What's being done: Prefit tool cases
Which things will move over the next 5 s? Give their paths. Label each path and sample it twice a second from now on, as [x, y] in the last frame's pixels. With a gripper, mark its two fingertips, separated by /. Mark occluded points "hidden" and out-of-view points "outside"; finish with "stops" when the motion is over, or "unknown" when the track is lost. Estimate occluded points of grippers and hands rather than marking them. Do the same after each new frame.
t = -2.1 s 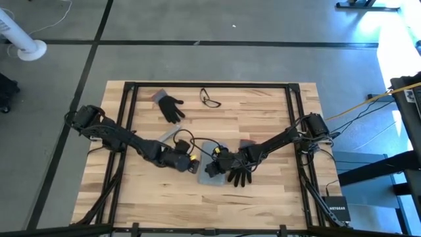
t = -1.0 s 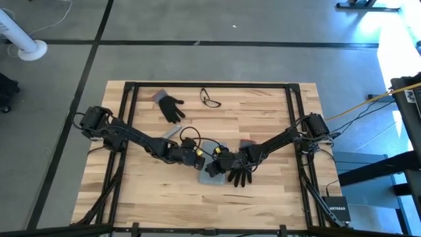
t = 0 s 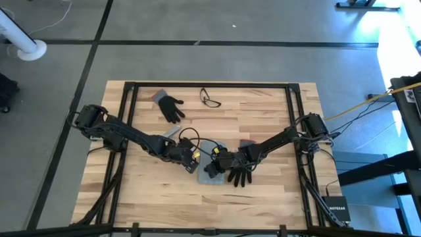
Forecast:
robot's left gripper: [193, 159]/[193, 159] [193, 170]/[193, 170] [193, 166]/[193, 167] [193, 156]/[197, 159] [189, 158]/[195, 160] [192, 157]/[197, 158] [194, 159]/[198, 160] [191, 159]/[196, 160] [191, 154]/[195, 157] [192, 153]/[194, 157] [180, 154]/[182, 158]

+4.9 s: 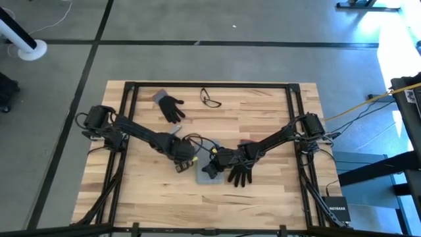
grey plastic tool case: [210, 162] [210, 162] [210, 162] [210, 162] [210, 162] [210, 162] [210, 162] [212, 162] [214, 166] [212, 160] [210, 150]
robot's left gripper: [179, 154]/[181, 158] [184, 156]/[188, 160] [188, 167]/[192, 168] [191, 164]/[196, 164] [190, 163]/[195, 164] [192, 164]/[197, 164] [191, 163]/[195, 163] [190, 165]/[195, 165] [196, 169]/[200, 169] [197, 175]/[200, 173] [203, 163]/[206, 162]
robot's right gripper: [204, 170]/[204, 170] [204, 170]/[204, 170] [203, 170]/[203, 170] [204, 170]/[204, 170] [204, 170]/[204, 170] [204, 170]/[204, 170] [204, 170]/[204, 170] [204, 171]/[204, 171] [204, 173]/[204, 173] [204, 172]/[204, 172] [212, 162]/[212, 162]

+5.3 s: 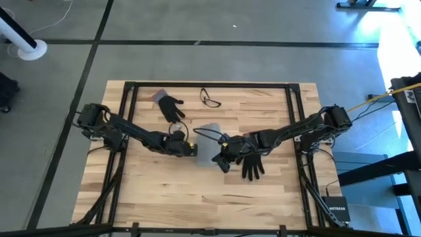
robot's left gripper: [188, 150]/[192, 150] [185, 143]/[188, 143] [184, 123]/[187, 124] [185, 131]/[190, 134] [185, 132]/[190, 136] [182, 138]/[188, 142] [178, 145]/[184, 150] [187, 154]/[187, 154] [196, 154]/[196, 154] [193, 147]/[193, 147] [193, 139]/[193, 139]
robot's right gripper: [213, 160]/[213, 160] [214, 156]/[214, 156] [214, 139]/[214, 139] [214, 141]/[214, 141] [214, 140]/[214, 140] [214, 141]/[214, 141] [214, 146]/[214, 146] [218, 148]/[218, 148] [225, 145]/[225, 145] [229, 147]/[229, 147] [222, 157]/[222, 157]

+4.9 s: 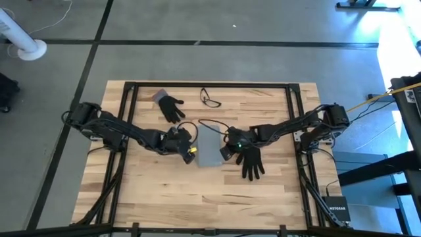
grey plastic tool case: [209, 146] [209, 146] [209, 146] [209, 147] [209, 148] [208, 146] [206, 145] [202, 147] [199, 151] [197, 153] [199, 156]
robot's left gripper: [192, 143]/[192, 143] [197, 124]/[197, 125] [203, 124]/[203, 124] [201, 135]/[201, 135] [188, 165]/[188, 165] [187, 165]/[187, 165] [193, 128]/[193, 128] [193, 143]/[193, 143] [195, 167]/[195, 167] [185, 147]/[185, 147] [183, 152]/[183, 152]
robot's right gripper: [223, 153]/[223, 153] [216, 158]/[216, 158] [209, 161]/[209, 161] [211, 164]/[211, 164] [221, 156]/[221, 156] [221, 147]/[221, 147] [221, 159]/[221, 159] [220, 155]/[220, 155] [219, 148]/[219, 148] [222, 152]/[222, 152] [222, 155]/[222, 155]

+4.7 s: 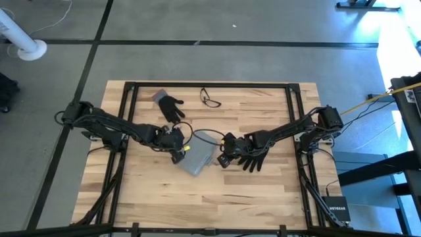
grey plastic tool case: [196, 153] [202, 159] [202, 161] [201, 161] [201, 161] [204, 160] [210, 159] [210, 159] [205, 162] [200, 165] [199, 165]
robot's left gripper: [180, 147]/[180, 147] [188, 160]/[188, 160] [186, 160]/[186, 160] [187, 162]/[187, 162] [189, 161]/[189, 161] [189, 161]/[189, 161] [195, 163]/[195, 163] [177, 151]/[177, 151] [175, 144]/[175, 144] [176, 144]/[176, 144] [178, 162]/[178, 163]
robot's right gripper: [222, 155]/[222, 155] [220, 153]/[220, 153] [218, 155]/[218, 155] [217, 154]/[217, 154] [215, 153]/[215, 153] [213, 154]/[213, 154] [205, 152]/[205, 152] [202, 154]/[202, 154] [193, 161]/[193, 161] [194, 166]/[194, 166] [208, 149]/[208, 149]

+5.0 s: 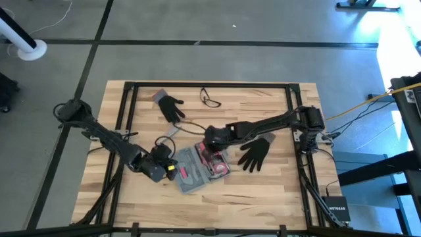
grey plastic tool case: [199, 165] [199, 165] [200, 166] [199, 168] [193, 172] [196, 174] [198, 177] stops
black glove with grey cuff: [257, 151] [257, 151] [257, 151] [257, 151] [255, 149] [248, 135] [241, 121] stops
robot's left gripper: [178, 162]/[178, 163] [168, 164]/[168, 164] [173, 168]/[173, 168] [174, 161]/[174, 161] [173, 159]/[173, 159] [174, 161]/[174, 161] [174, 162]/[174, 162] [174, 165]/[174, 165] [174, 163]/[174, 163] [174, 168]/[174, 168] [171, 163]/[171, 163]
robot's right gripper: [208, 149]/[208, 149] [225, 144]/[225, 144] [222, 144]/[222, 144] [224, 158]/[224, 158] [240, 149]/[240, 149] [253, 154]/[253, 154] [234, 113]/[234, 113] [230, 118]/[230, 118] [228, 169]/[228, 169] [208, 183]/[211, 181] [207, 178]/[211, 175]

